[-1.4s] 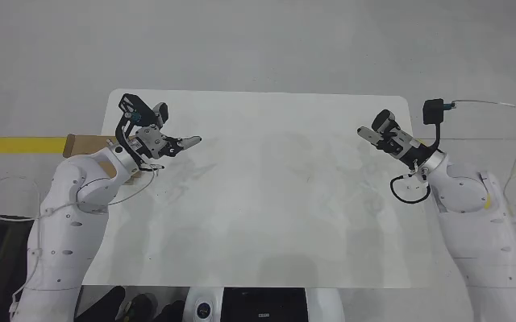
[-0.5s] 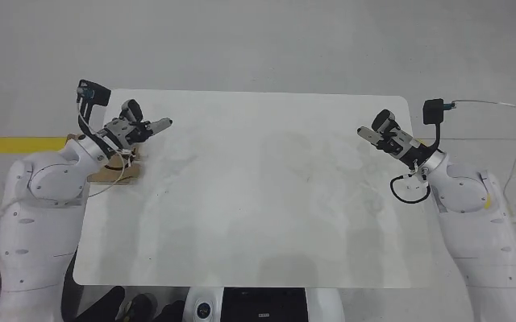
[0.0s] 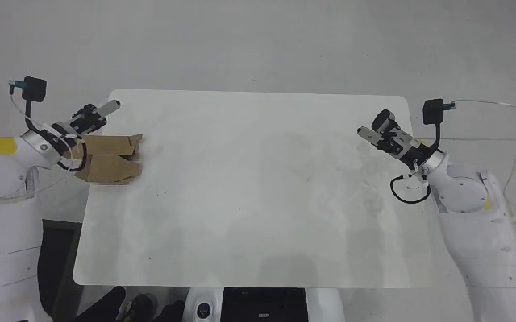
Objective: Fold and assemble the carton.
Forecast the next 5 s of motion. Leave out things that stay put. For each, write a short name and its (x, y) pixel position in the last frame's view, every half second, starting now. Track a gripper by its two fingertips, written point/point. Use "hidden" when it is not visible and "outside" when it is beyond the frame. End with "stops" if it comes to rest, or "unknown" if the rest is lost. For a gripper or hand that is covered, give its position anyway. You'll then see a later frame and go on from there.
brown cardboard carton: (105, 158) (105, 158) (105, 158) (105, 158) (105, 158) (105, 156) (105, 140) (111, 101) (173, 100) (227, 131) (244, 159)
robot's left gripper: (99, 113)/(116, 103) (48, 123)/(62, 102) (11, 146)/(15, 119) (27, 175)/(22, 146) (62, 173)/(59, 146) (75, 161)/(71, 143) (66, 131)/(66, 131) (76, 87)/(76, 87) (145, 77)/(145, 77) (206, 99)/(206, 99) (238, 121)/(238, 121)

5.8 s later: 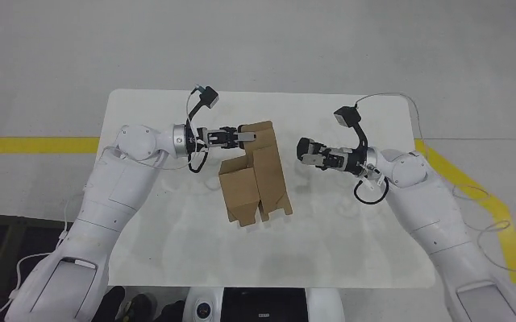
brown cardboard carton: (255, 175) (261, 183) (266, 182) (269, 173) (271, 159) (272, 145) (273, 140) (268, 144) (260, 153) (258, 167) (262, 175)
robot's left gripper: (255, 136)/(255, 136) (263, 143)/(263, 143) (263, 145)/(263, 145) (245, 125)/(251, 124) (236, 140)/(243, 142) (242, 160)/(251, 157) (258, 163)/(260, 162) (254, 160)/(255, 160) (238, 167)/(238, 167) (233, 179)/(233, 179) (237, 186)/(237, 186)
robot's right gripper: (303, 160)/(294, 148) (278, 166)/(270, 160) (267, 164)/(267, 164) (275, 154)/(274, 154) (281, 134)/(281, 134) (281, 123)/(281, 123) (282, 120)/(282, 120) (294, 117)/(287, 121) (314, 136)/(300, 141) (304, 156)/(292, 159) (293, 162)/(286, 163)

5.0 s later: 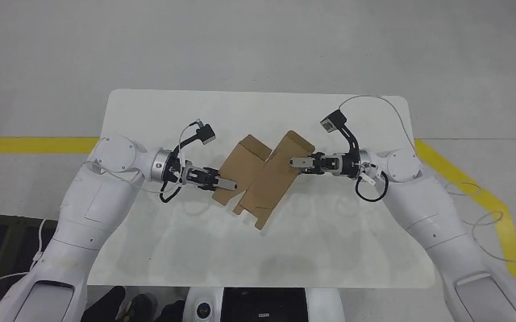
brown cardboard carton: (262, 175) (263, 168) (266, 156) (268, 143) (271, 141) (274, 142) (274, 142) (271, 143) (269, 144) stops
robot's left gripper: (237, 186)/(237, 186) (236, 186)/(236, 186) (226, 154)/(228, 141) (228, 151)/(231, 130) (230, 145)/(232, 123) (233, 138)/(234, 116) (231, 136)/(232, 114) (232, 141)/(238, 122) (237, 143)/(242, 135) (234, 147)/(236, 145) (233, 146)/(234, 146)
robot's right gripper: (293, 162)/(286, 163) (283, 166)/(283, 166) (292, 153)/(292, 153) (291, 138)/(291, 138) (291, 140)/(291, 140) (292, 142)/(292, 142) (291, 142)/(291, 142) (290, 141)/(290, 141) (288, 142)/(288, 143) stops

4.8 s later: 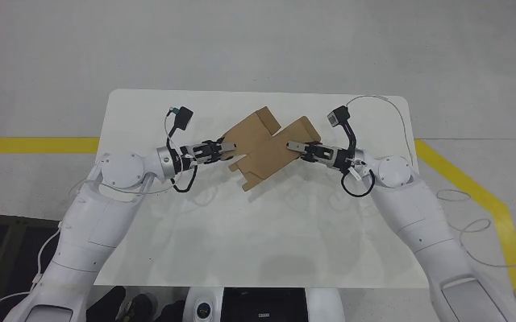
brown cardboard carton: (267, 147) (257, 146) (246, 154) (250, 170) (249, 177) (248, 184) (251, 184) (260, 176) (257, 180) stops
robot's left gripper: (233, 146)/(235, 145) (232, 143)/(232, 143) (234, 150)/(234, 150) (234, 168)/(234, 168) (235, 173)/(235, 173) (236, 175)/(236, 175) stops
robot's right gripper: (287, 145)/(286, 145) (293, 142)/(290, 145) (320, 145)/(303, 144) (288, 160)/(270, 160) (279, 166)/(268, 167) (272, 167)/(265, 169) (269, 166)/(261, 169) (272, 165)/(263, 169) (261, 171)/(257, 173) (256, 170)/(253, 171) (256, 170)/(253, 172)

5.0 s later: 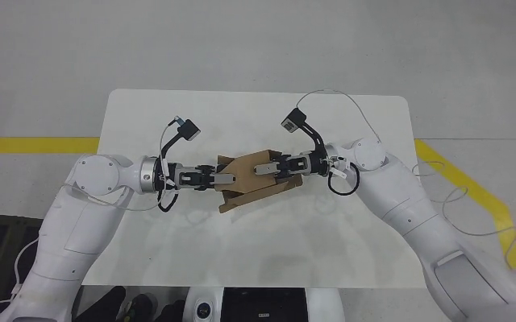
brown cardboard carton: (255, 179) (256, 178) (256, 175) (254, 176) (254, 177) (256, 178) (254, 188) (255, 184) (259, 171) (262, 157) (261, 145)
robot's left gripper: (235, 178)/(235, 178) (227, 172)/(226, 174) (225, 167)/(220, 165) (230, 162)/(222, 154) (241, 168)/(238, 163) (230, 154)/(225, 145) (231, 159)/(230, 152) (235, 161)/(233, 153) (226, 153)/(225, 145) (233, 162)/(230, 152) (239, 170)/(237, 160)
robot's right gripper: (256, 170)/(253, 172) (254, 171)/(254, 171) (252, 165)/(252, 165) (247, 169)/(247, 169) (242, 169)/(242, 169) (260, 164)/(260, 164) (253, 182)/(253, 182) (242, 188)/(242, 188) (254, 164)/(254, 164) (260, 144)/(260, 145) (258, 136)/(259, 136)

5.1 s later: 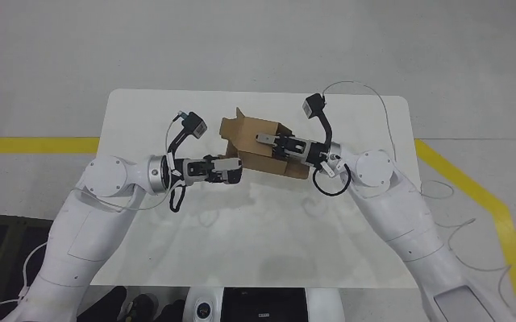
brown cardboard carton: (260, 144) (251, 143) (246, 141) (250, 146) (266, 162) (275, 163) (269, 164) (263, 165) (260, 164) (265, 158) (269, 154)
robot's left gripper: (240, 171)/(238, 161) (239, 172)/(237, 162) (238, 170)/(236, 159) (236, 168)/(233, 157) (210, 153)/(211, 142) (201, 161)/(221, 165) (214, 161)/(235, 163) (221, 159)/(240, 160) (219, 157)/(237, 157) (221, 168)/(240, 173) (221, 166)/(240, 169)
robot's right gripper: (256, 137)/(256, 137) (245, 142)/(245, 142) (239, 148)/(239, 148) (247, 143)/(247, 143) (265, 159)/(265, 159) (275, 162)/(275, 162) (271, 161)/(271, 161) (259, 165)/(259, 165) (258, 163)/(258, 163) (265, 152)/(265, 152) (265, 154)/(265, 154)

